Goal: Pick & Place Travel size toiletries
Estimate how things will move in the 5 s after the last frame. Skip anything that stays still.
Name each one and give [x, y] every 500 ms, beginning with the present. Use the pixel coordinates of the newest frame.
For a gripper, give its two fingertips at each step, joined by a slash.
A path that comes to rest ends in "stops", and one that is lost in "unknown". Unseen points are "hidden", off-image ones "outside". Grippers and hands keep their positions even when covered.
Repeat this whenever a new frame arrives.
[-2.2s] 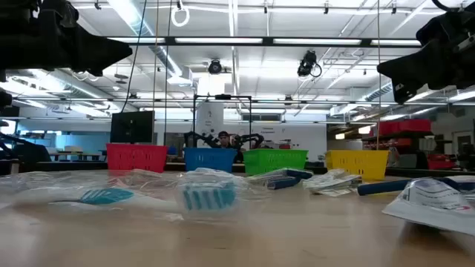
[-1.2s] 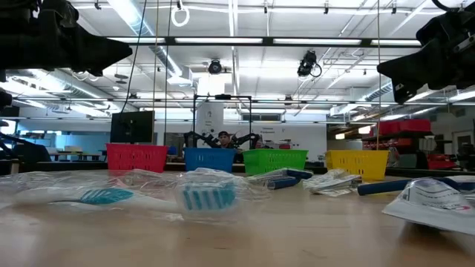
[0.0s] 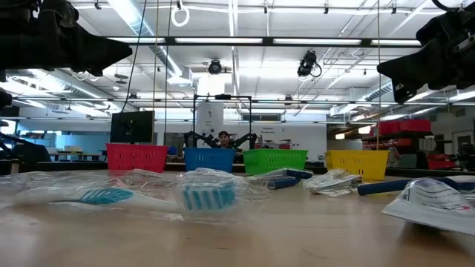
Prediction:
robot's left gripper: [132, 50]/[129, 46] [132, 50]/[129, 46] [132, 50]/[129, 46] [132, 50]/[129, 46] [132, 50]/[129, 46] [132, 50]/[129, 46] [132, 45]/[129, 40] [130, 35]/[127, 27] [137, 22]/[133, 15] [162, 40]/[157, 32] [182, 87]/[174, 78]
robot's right gripper: [379, 69]/[379, 69] [379, 69]/[379, 69] [379, 69]/[379, 69] [379, 69]/[379, 69] [379, 69]/[379, 69] [379, 69]/[379, 69] [373, 48]/[373, 48] [368, 54]/[368, 54] [365, 26]/[364, 31] [332, 34]/[331, 41] [310, 56]/[312, 64]

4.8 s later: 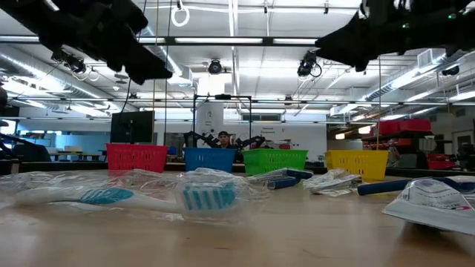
small white toothpaste packet: [218, 179] [218, 179] [218, 179] [218, 179] [218, 179] [232, 179] [236, 162] [201, 126] [151, 134] [139, 138] hidden
robot's left gripper: [173, 77]/[166, 68] [189, 108]/[181, 99] [212, 141]/[198, 133] [207, 165]/[189, 160] [201, 185]/[183, 183] [199, 183]/[193, 183] [206, 167]/[202, 168] [174, 116]/[173, 116] [130, 124]/[131, 125] [111, 139]/[114, 140] [125, 148]/[131, 148]
robot's right gripper: [314, 46]/[315, 55] [309, 61]/[312, 69] [308, 63]/[312, 70] [308, 63]/[312, 70] [308, 62]/[312, 69] [308, 62]/[312, 69] [308, 63]/[312, 70] [309, 66]/[312, 73] stops

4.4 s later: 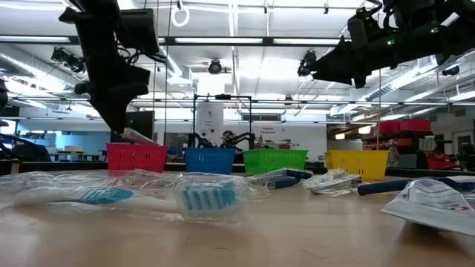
robot's left gripper: [119, 134]/[121, 134] [125, 145]/[130, 145] [122, 157]/[129, 158] [146, 140]/[153, 140] [196, 95]/[201, 92] [205, 72]/[207, 66] [193, 77]/[192, 69] [171, 144]/[169, 144] [159, 157]/[155, 159] [150, 169]/[144, 171] [142, 184]/[136, 187]
robot's right gripper: [309, 69]/[313, 76] [309, 68]/[313, 75] [308, 61]/[312, 67] [308, 61]/[311, 67] [308, 59]/[311, 65] [308, 58]/[311, 65] [315, 79]/[313, 89] [322, 126]/[317, 134] [327, 126]/[320, 135] [336, 124]/[327, 135] [338, 123]/[328, 134]

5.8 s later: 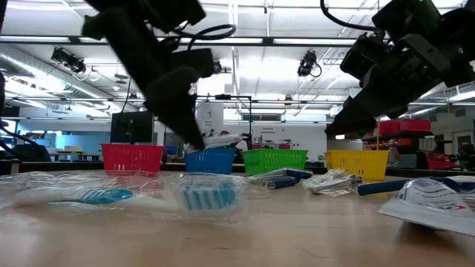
toothbrush in clear wrapper: [215, 142] [225, 129] [215, 135] [208, 138] [208, 139] [205, 143] hidden hidden hidden hidden hidden
blue plastic basket: [209, 162] [209, 162] [209, 162] [209, 162] [209, 162] [209, 162] [207, 161] [203, 161] [200, 161] stops
robot's left gripper: [205, 145]/[207, 146] [216, 130]/[218, 131] [202, 136]/[204, 137] [199, 140]/[201, 141] [202, 140]/[205, 140] [196, 147]/[199, 148] [201, 144]/[204, 144] [199, 159]/[203, 159] [197, 161]/[201, 162] [196, 161]/[202, 162] [215, 123]/[221, 122]
robot's right gripper: [337, 120]/[327, 132] [333, 114]/[324, 126] [333, 114]/[324, 127] [333, 114]/[324, 126] [331, 109]/[321, 122] [329, 106]/[320, 120] stops

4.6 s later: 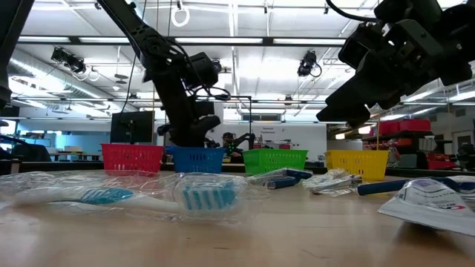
dark blue razor: [416, 186] [416, 186] [416, 186] [416, 186] [416, 186] [416, 186] [410, 185] [338, 87] [291, 82] [276, 122] hidden
robot's left gripper: [198, 158]/[204, 159] [218, 114]/[224, 112] [225, 87]/[230, 80] [217, 77]/[220, 68] [218, 78]/[221, 68] [218, 77]/[220, 69] [218, 78]/[220, 70] [173, 81]/[178, 75] [173, 79]/[178, 75] stops
robot's right gripper: [328, 103]/[318, 117] [328, 104]/[319, 118] [331, 110]/[322, 123] [339, 115]/[328, 128] [416, 160]/[388, 167] [440, 190]/[408, 191] [417, 198]/[407, 197] [338, 93]/[335, 94] [288, 86]/[289, 87] [273, 125]/[275, 126] [273, 151]/[276, 151]

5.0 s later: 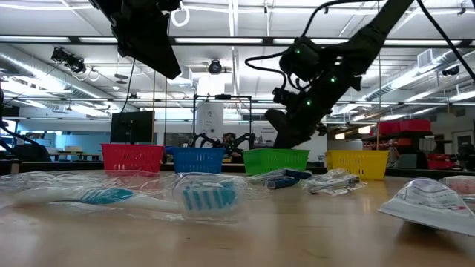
robot's left gripper: [176, 78]/[180, 74] [176, 78]/[180, 74] [176, 78]/[180, 74] [176, 78]/[180, 74] [165, 94]/[169, 91] [167, 93]/[171, 90] [176, 87]/[181, 82] [176, 86]/[181, 82] [170, 90]/[174, 87] [173, 87]/[177, 86] [173, 87]/[177, 85]
robot's right gripper: [273, 151]/[276, 151] [273, 152]/[275, 152] [272, 153]/[275, 153] [265, 135]/[270, 136] [272, 92]/[273, 94] [296, 86]/[290, 94] [348, 106]/[327, 117] [372, 163]/[355, 165] [359, 158]/[340, 158] [329, 161]/[317, 155] [331, 177]/[318, 171]

